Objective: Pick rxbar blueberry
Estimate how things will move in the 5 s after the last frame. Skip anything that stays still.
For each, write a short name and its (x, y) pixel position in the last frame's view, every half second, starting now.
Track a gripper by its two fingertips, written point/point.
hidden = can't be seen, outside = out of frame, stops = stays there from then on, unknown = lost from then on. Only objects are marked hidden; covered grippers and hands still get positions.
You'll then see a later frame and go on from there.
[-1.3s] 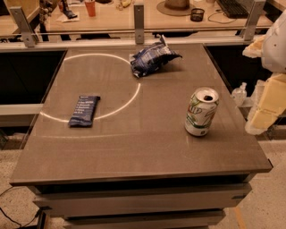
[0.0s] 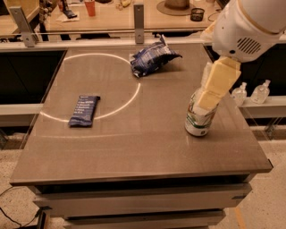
robot gripper: (199, 112)/(202, 92) (171, 106)/(174, 89) (143, 100)/(147, 85) (130, 106)/(134, 90) (117, 111)/(121, 96) (105, 118)/(109, 102) (97, 126)/(98, 109) (92, 126)/(94, 110) (85, 129)/(88, 112) (80, 131)/(84, 113) (75, 130)/(80, 111)

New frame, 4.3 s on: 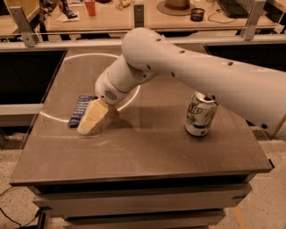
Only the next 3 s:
blue RXBAR snack bar: (84, 111) (84, 111) (84, 112) (82, 112) (81, 112) (82, 92) (82, 72)
robot gripper: (81, 131)/(85, 113) (76, 130)/(81, 112) (73, 128)/(80, 110) (72, 125)/(79, 107) (73, 121)/(79, 105) (74, 100)/(80, 83) (74, 79)/(81, 61)

